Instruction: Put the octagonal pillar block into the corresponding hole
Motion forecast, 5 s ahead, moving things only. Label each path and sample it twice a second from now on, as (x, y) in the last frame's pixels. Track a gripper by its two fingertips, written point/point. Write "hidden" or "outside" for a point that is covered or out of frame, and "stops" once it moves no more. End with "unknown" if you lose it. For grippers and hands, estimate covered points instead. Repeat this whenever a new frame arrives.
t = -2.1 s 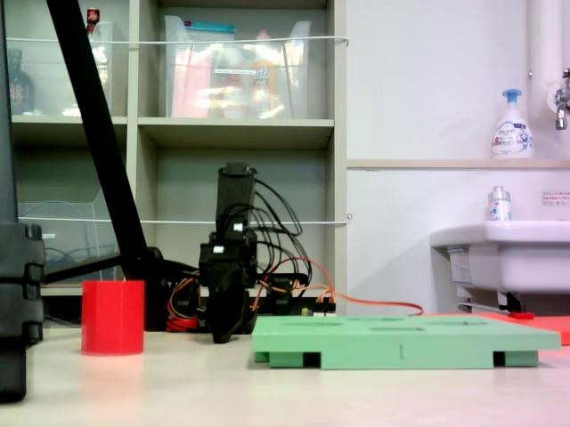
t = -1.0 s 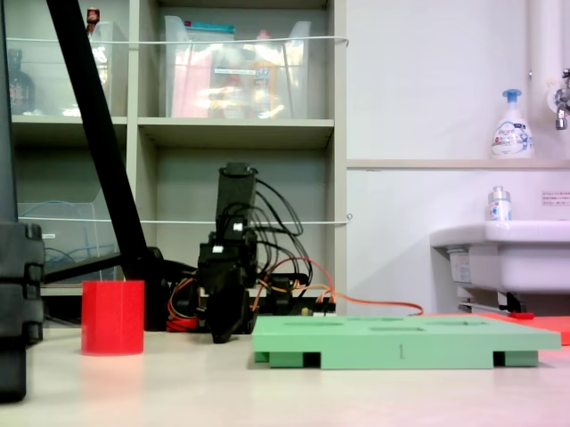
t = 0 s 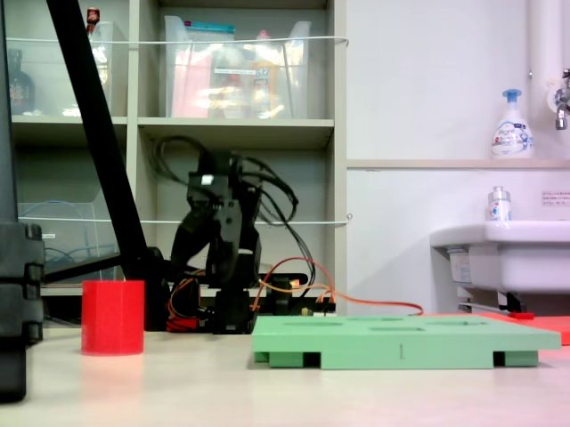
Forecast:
red octagonal pillar block: (113, 318) (113, 318) (113, 318) (113, 318) (113, 318) (113, 317) (115, 316) (126, 313) (177, 282) (271, 238) (344, 238)
black robot gripper: (175, 277)/(221, 285) (132, 228)/(208, 261) (97, 228)/(187, 276) (68, 260)/(161, 317) (45, 281)/(160, 328) (46, 286)/(159, 334) (74, 294)/(151, 318) (93, 291)/(161, 309) (147, 262)/(214, 273) (241, 223)/(307, 224) (311, 227)/(376, 223)

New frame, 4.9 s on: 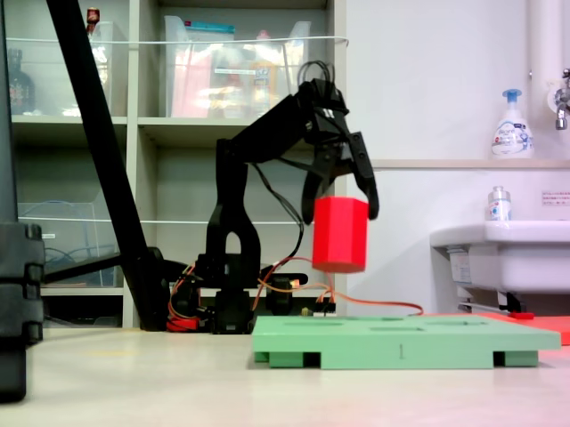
red octagonal pillar block: (340, 234) (358, 254) (368, 267) (376, 278) (380, 282) (380, 283) (379, 291) (379, 298) (376, 312) stops
black robot gripper: (307, 223)/(372, 219) (326, 240)/(391, 238) (336, 253)/(401, 252) (344, 263)/(409, 263) (348, 268)/(413, 267) (348, 269)/(413, 267) (347, 276)/(413, 275) (347, 283)/(412, 284) (333, 272)/(412, 285) (314, 219)/(396, 225) (270, 183)/(332, 189)

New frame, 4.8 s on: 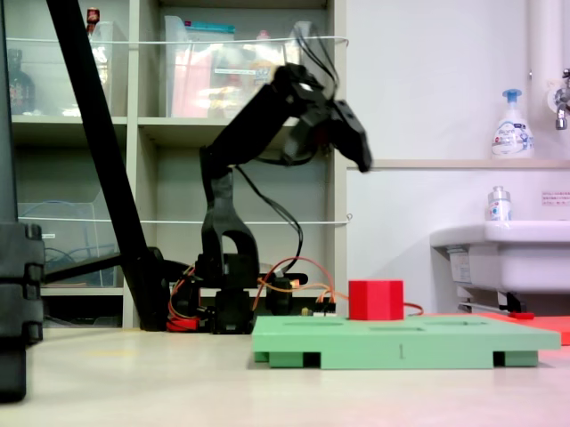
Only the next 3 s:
black robot gripper: (287, 164)/(365, 172) (244, 211)/(284, 216) (211, 257)/(218, 259) (213, 300)/(219, 300) (215, 342)/(219, 341) stops

